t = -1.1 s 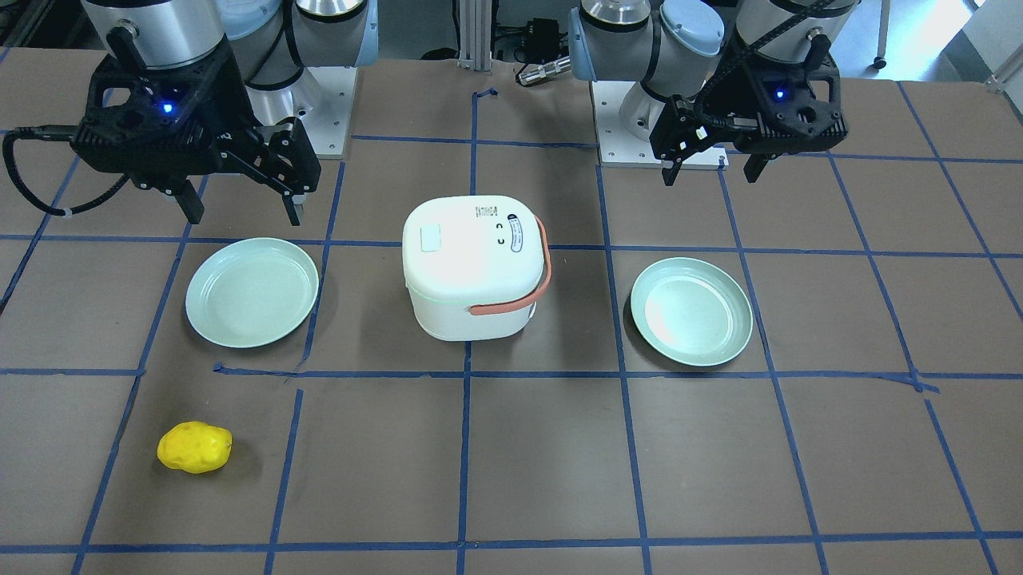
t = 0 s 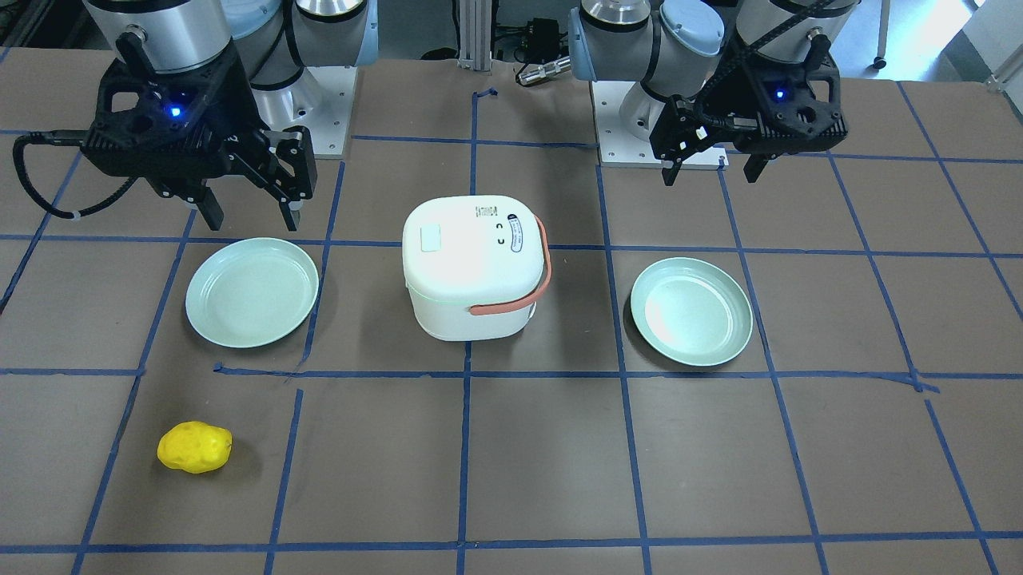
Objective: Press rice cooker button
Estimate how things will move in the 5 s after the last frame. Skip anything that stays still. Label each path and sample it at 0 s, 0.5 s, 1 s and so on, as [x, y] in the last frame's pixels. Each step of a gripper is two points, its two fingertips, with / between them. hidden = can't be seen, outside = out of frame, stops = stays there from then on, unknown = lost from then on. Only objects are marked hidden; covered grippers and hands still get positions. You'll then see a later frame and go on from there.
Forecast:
white rice cooker lid: [472, 249] [472, 249] [472, 249] [472, 249] [472, 249] [472, 248] [473, 245] [491, 232] [515, 215] [539, 198] [539, 198]
robot's right gripper: [295, 223]/[216, 221] [315, 227]/[306, 227] [403, 238]/[403, 238] [428, 236]/[428, 236] [431, 238]/[430, 238] [431, 239]/[431, 239] [432, 240]/[431, 240] [438, 231]/[400, 231] [356, 236]/[277, 234] [284, 245]/[188, 238] [267, 239]/[172, 230]

